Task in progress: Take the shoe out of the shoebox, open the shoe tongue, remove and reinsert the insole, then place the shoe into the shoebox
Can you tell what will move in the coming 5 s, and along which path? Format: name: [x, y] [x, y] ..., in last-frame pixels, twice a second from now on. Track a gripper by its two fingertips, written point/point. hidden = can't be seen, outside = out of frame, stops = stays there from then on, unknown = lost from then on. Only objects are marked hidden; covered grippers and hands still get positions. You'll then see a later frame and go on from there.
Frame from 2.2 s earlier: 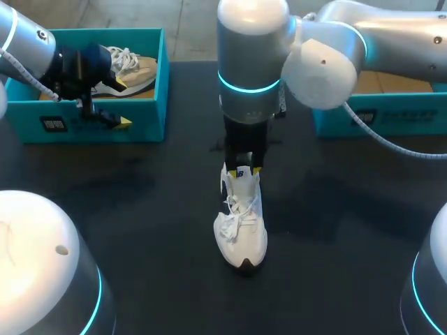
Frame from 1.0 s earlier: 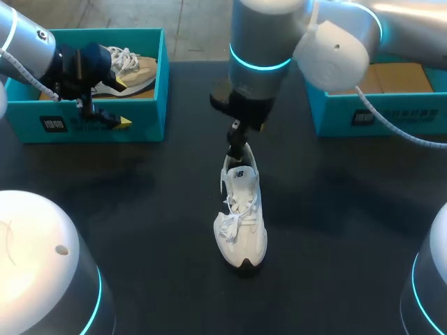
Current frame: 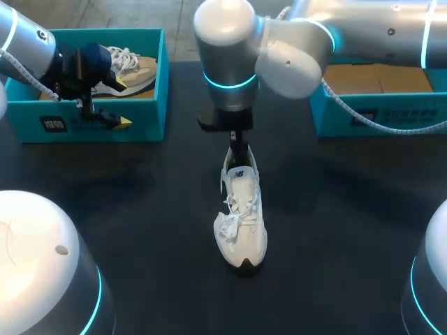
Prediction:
white sneaker: [241, 210] [241, 210] [245, 204] [241, 198] [249, 184] [256, 179] [268, 168] [275, 161] [284, 160] [317, 146] [355, 130]
robot's right gripper: [243, 160]/[242, 131] [242, 164]/[242, 141] [243, 155]/[243, 151] [237, 145]/[237, 141] [245, 126]/[246, 121] [247, 125]/[247, 121] [259, 108]/[259, 103] [269, 101]/[269, 96] [273, 101]/[273, 97] [309, 89]/[308, 85] [352, 73]/[351, 69]

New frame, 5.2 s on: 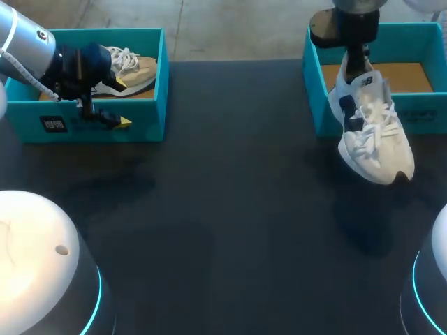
white sneaker: [371, 123] [384, 114] [397, 105] [412, 95] [435, 84] [440, 81] [441, 81] [443, 82] [440, 81] [427, 71] [417, 58]
robot's right gripper: [353, 73]/[352, 69] [365, 68]/[364, 64] [375, 58]/[374, 54] [401, 50]/[400, 46] [427, 44]/[427, 40] [435, 43]/[435, 40] [435, 43]/[435, 39] [444, 45]/[445, 41] outside outside outside

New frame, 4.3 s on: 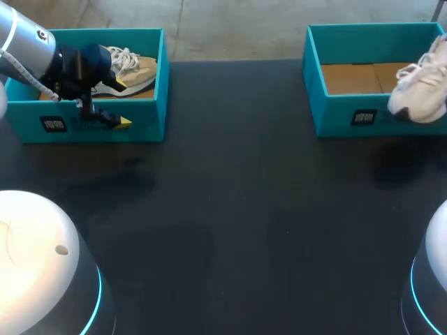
white sneaker: [432, 76] [421, 63] [410, 51] [406, 53] [405, 58] [403, 64] [400, 69] [398, 76] [396, 84] [393, 91] [392, 93]
robot's right gripper: outside outside outside outside outside outside outside outside outside outside [446, 96]/outside

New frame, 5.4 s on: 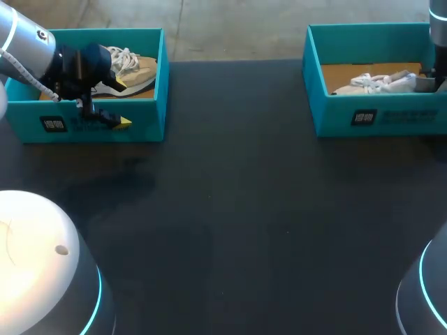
robot's left gripper: [124, 91]/[128, 122] [124, 91]/[128, 122] [124, 91]/[128, 122] [124, 91]/[128, 122] [124, 91]/[128, 122] [124, 91]/[128, 122] [124, 91]/[128, 122] [124, 91]/[128, 122] [124, 91]/[128, 122] [110, 70]/[124, 96] [92, 46]/[115, 64]
robot's right gripper: [444, 99]/outside [442, 90]/outside [445, 73]/outside [434, 65]/outside [428, 68]/outside [428, 68]/outside [425, 73]/outside [410, 89]/[443, 77] [402, 101]/[433, 86] stops

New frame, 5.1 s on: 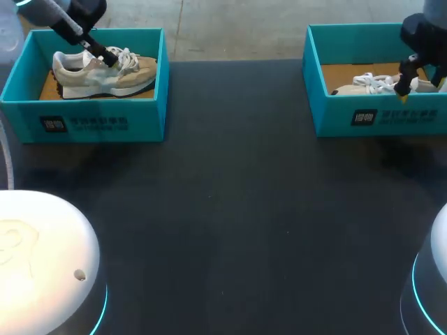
robot's left gripper: [93, 45]/[116, 64] [90, 45]/[114, 63] [65, 42]/[93, 53] [48, 49]/[76, 56] [43, 52]/[72, 60] [41, 52]/[72, 57] [45, 54]/[61, 55] [45, 58]/[63, 59] [45, 65]/[68, 64] [50, 74]/[70, 72] [56, 76]/[63, 76]

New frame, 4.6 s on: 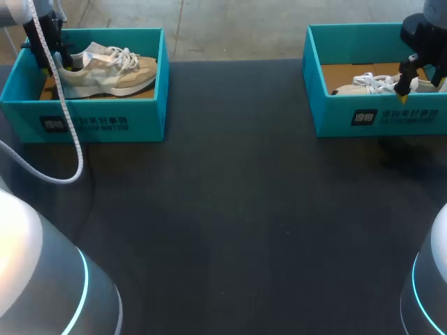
beige sneaker: [104, 73] [104, 69] [97, 55] [92, 34] [88, 21] [89, 23] [89, 28] [89, 42] [96, 65] [98, 69] [105, 78]
robot's left gripper: [53, 74]/[69, 73] [57, 75]/[63, 75] [48, 58]/[53, 59] [35, 32]/[41, 33] [28, 20]/[34, 21] [29, 22]/[35, 23] [28, 29]/[35, 29] [25, 48]/[33, 49] [25, 72]/[33, 72] [25, 74]/[33, 75] [30, 84]/[38, 85]

